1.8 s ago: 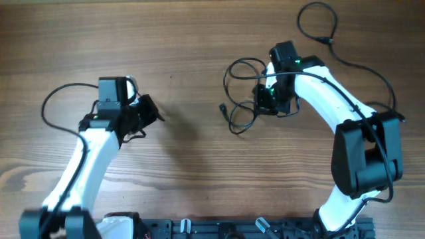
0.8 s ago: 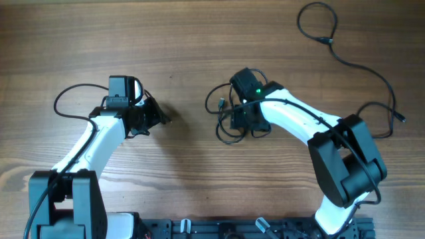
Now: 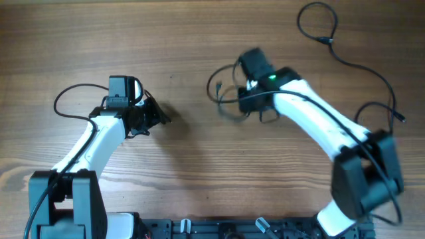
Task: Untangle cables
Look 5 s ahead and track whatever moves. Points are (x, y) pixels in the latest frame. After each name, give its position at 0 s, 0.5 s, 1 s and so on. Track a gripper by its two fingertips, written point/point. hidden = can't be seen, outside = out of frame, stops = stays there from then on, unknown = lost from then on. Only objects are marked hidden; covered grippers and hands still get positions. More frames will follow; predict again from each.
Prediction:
short coiled black cable: (232, 104) (323, 64) (352, 99) (369, 119) stops
black cable with silver plug: (158, 111) (158, 111) (158, 111) (165, 104) (223, 101) (225, 107) (227, 113) (228, 119) (271, 107) (314, 94) (327, 90)
robot's left gripper: (159, 115)/(160, 115) (159, 115)/(160, 115) (159, 115)/(160, 115) (171, 106)/(171, 106) (222, 109)/(222, 109) (197, 122)/(225, 122) (169, 107)/(191, 102) (163, 108)/(195, 100) stops
robot's right gripper: (250, 103)/(251, 103) (341, 72)/(342, 72) (362, 83)/(383, 95) (304, 89)/(327, 104) (271, 98)/(295, 107) (252, 105)/(278, 113) (236, 135)/(259, 136) (257, 127)/(257, 127) (252, 95)/(252, 95) (305, 70)/(333, 80) (302, 73)/(332, 84)

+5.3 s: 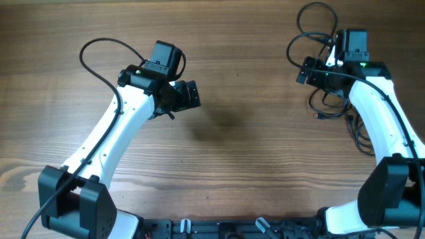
robot's right gripper: (302, 73)/(332, 84) (302, 73)/(332, 84) (302, 73)/(332, 84) (308, 59)/(342, 70) (323, 53)/(360, 64) (340, 88)/(380, 100) (333, 132)/(370, 140) (318, 128)/(366, 114) (296, 124)/(333, 115) (295, 126)/(330, 119) (295, 126)/(330, 119)

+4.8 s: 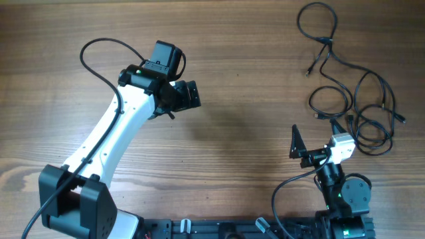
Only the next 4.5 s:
robot's left gripper: (163, 109)/(195, 101) (163, 108)/(196, 101) (134, 121)/(172, 114) (147, 113)/(181, 107) (157, 124)/(185, 123) (155, 137)/(182, 137) (126, 129)/(154, 127) (125, 126)/(159, 130) stops

